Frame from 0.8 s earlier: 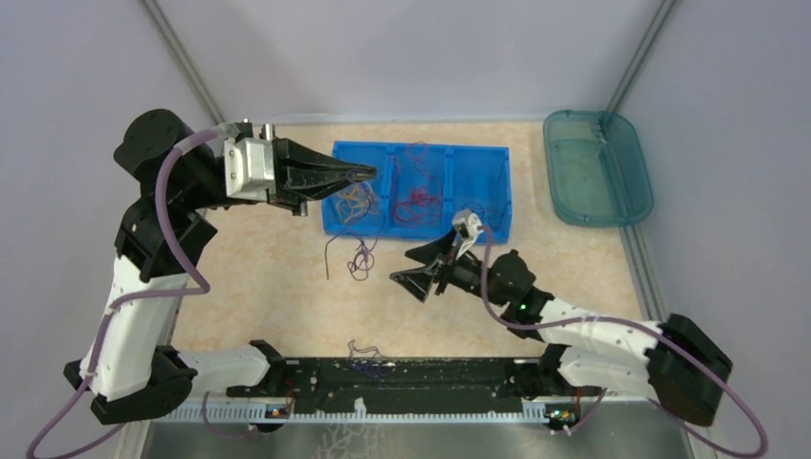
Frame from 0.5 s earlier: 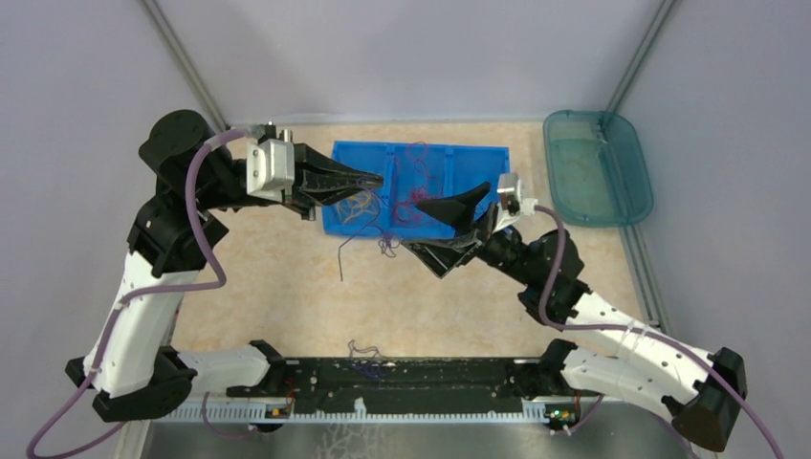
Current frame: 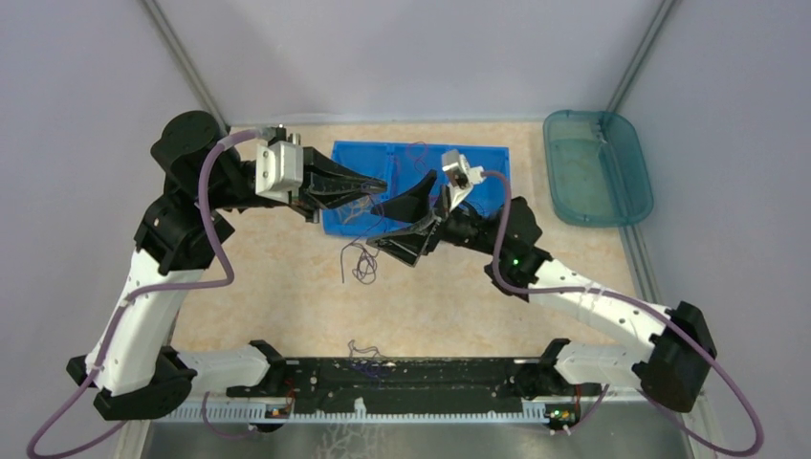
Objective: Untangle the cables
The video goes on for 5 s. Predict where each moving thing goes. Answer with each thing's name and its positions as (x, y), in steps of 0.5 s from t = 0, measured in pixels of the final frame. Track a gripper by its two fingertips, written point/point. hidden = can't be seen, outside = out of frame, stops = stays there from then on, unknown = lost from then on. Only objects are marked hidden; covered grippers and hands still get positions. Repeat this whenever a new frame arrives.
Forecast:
long dark purple cable: (362, 249) (366, 245) (371, 246) (368, 245) (368, 231) (368, 239) (367, 239) (405, 209) (468, 176) (489, 164) (482, 186)
robot's left gripper: (387, 187)/(387, 187) (387, 187)/(387, 187) (387, 184)/(387, 184) (383, 172)/(383, 172) (376, 162)/(376, 162) (375, 160)/(375, 160) (375, 160)/(375, 160) (412, 158)/(412, 158) (477, 134)/(477, 134) (493, 113)/(498, 125) (439, 146)/(449, 180)
robot's right gripper: (367, 237)/(371, 208) (358, 238)/(355, 225) (361, 246)/(358, 240) (360, 265)/(359, 261) (371, 282)/(371, 276) (385, 279)/(389, 269) (398, 277)/(403, 267) (443, 245)/(462, 239) (507, 229)/(529, 235) (513, 231)/(535, 237) (494, 231)/(518, 232)

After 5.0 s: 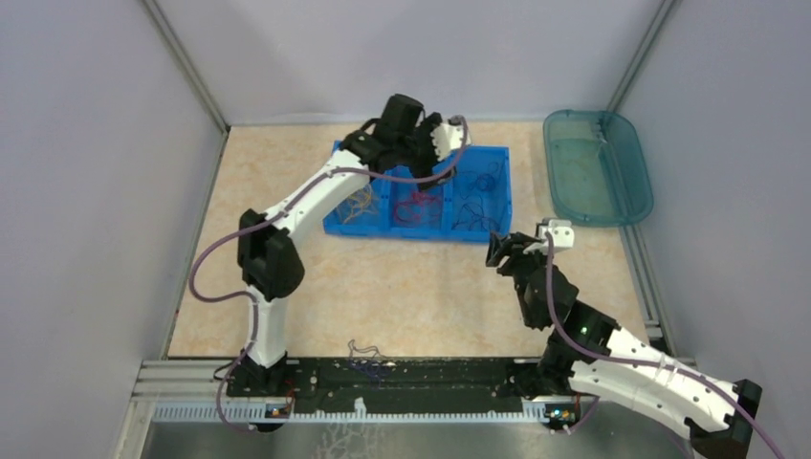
crumpled dark purple cable: (366, 360) (365, 359) (364, 358) (361, 336) (399, 293) (437, 250) (476, 207) stops
robot's left gripper: (434, 146)/(444, 180) (311, 147)/(336, 175) (299, 185)/(326, 211) (294, 183)/(322, 209) (276, 176)/(308, 195) (268, 175)/(300, 191) (275, 184)/(305, 197) (298, 236)/(326, 244) (290, 221)/(320, 229) (285, 214)/(317, 219) (283, 215)/(315, 220)
robot's right gripper: (491, 231)/(515, 232) (385, 321)/(397, 300) (362, 365)/(364, 345) (363, 336)/(363, 335) (434, 197)/(435, 197) (477, 177)/(478, 176) (475, 181)/(515, 176) (543, 234)/(580, 249) (555, 229)/(590, 246) (532, 220)/(569, 228) (531, 219)/(568, 227)

